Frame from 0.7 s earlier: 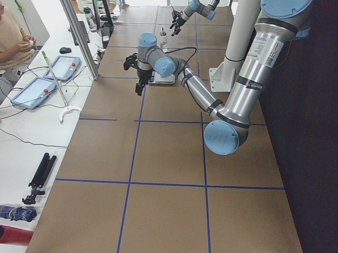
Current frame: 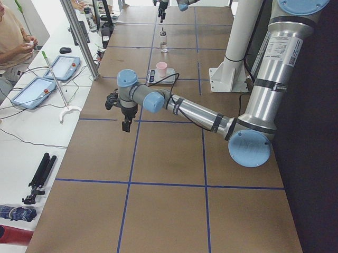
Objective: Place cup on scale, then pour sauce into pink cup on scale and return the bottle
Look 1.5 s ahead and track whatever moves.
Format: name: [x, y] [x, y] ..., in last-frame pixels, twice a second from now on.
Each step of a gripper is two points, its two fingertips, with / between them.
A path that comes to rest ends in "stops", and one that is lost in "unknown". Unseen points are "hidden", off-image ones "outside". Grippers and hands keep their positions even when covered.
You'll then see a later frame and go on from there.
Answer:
robot's left gripper: [128, 130]/[134, 117] [119, 164]/[128, 149] [120, 175]/[127, 158] [128, 178]/[133, 161]
robot's right gripper: [163, 24]/[161, 19] [160, 15]/[158, 10] [164, 13]/[162, 9] [166, 13]/[164, 10]

